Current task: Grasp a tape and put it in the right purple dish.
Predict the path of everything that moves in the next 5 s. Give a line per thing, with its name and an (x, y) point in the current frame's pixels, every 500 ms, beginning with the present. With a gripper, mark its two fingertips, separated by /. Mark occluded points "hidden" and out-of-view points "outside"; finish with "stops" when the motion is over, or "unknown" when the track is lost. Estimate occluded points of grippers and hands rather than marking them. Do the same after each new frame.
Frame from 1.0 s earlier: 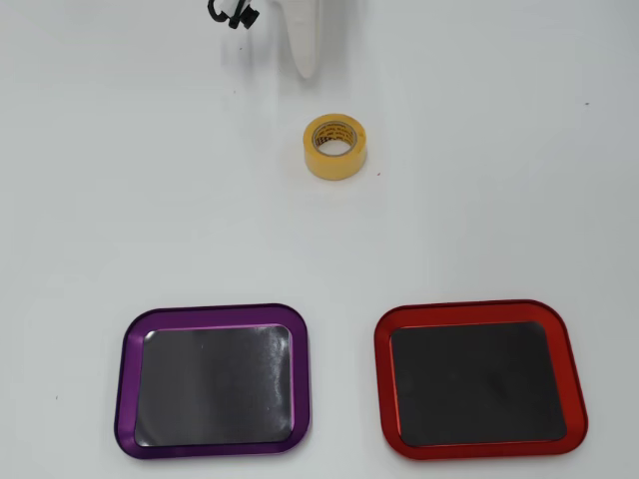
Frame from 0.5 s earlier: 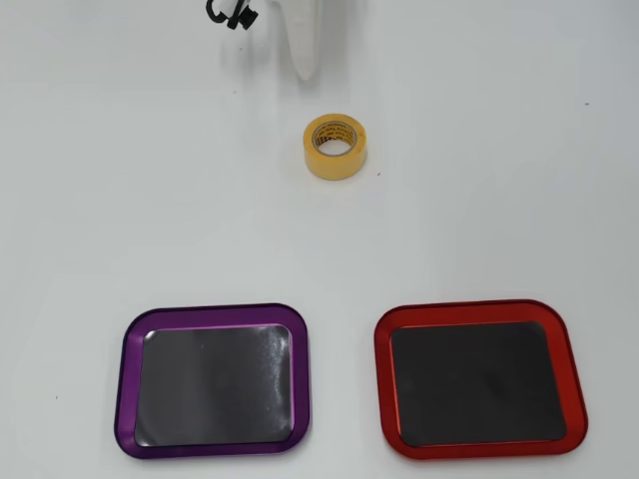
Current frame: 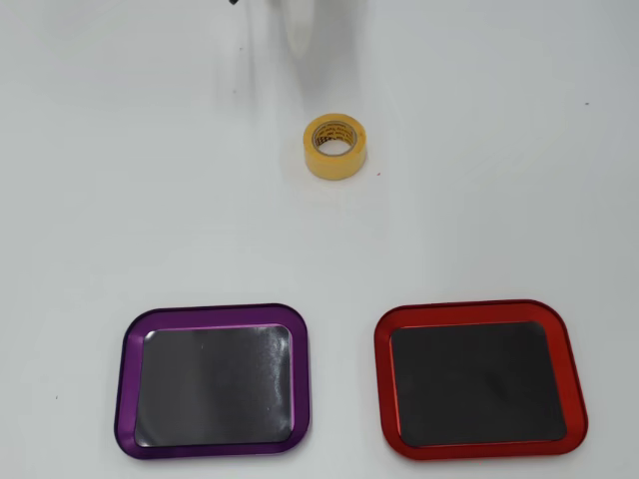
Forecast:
yellow tape roll: (334, 147) (334, 147) (332, 148) (329, 150) (326, 151) (326, 151) (325, 148) (308, 147) (268, 151) (229, 183) (202, 310)
gripper: (294, 47)/(295, 47) (354, 51)/(366, 61) (359, 96)/(370, 110) (342, 94)/(351, 106) (311, 108)/(318, 120) (314, 114)/(320, 126) (315, 127)/(321, 140) (318, 132)/(318, 133) (274, 29)/(274, 28) (213, 191)/(213, 191) (190, 297)/(190, 298)

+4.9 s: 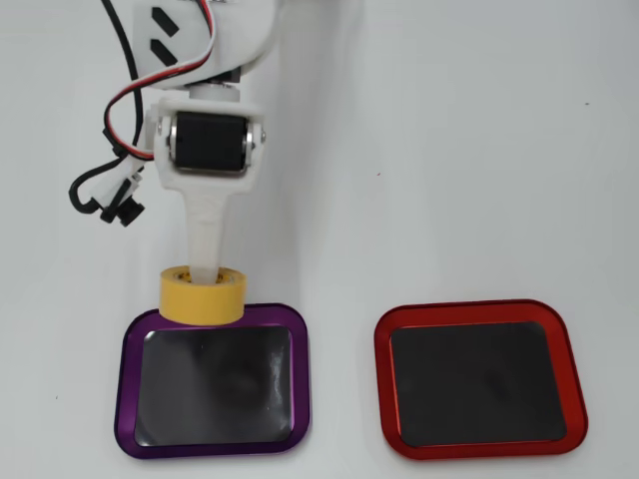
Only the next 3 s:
yellow tape roll: (202, 295) (203, 367) (197, 396) stops
gripper: (197, 289)/(197, 289) (191, 297)/(191, 297) (201, 280)/(202, 285) (195, 76)/(188, 81) (244, 9)/(234, 9) (285, 77)/(280, 81) (313, 67)/(313, 68)

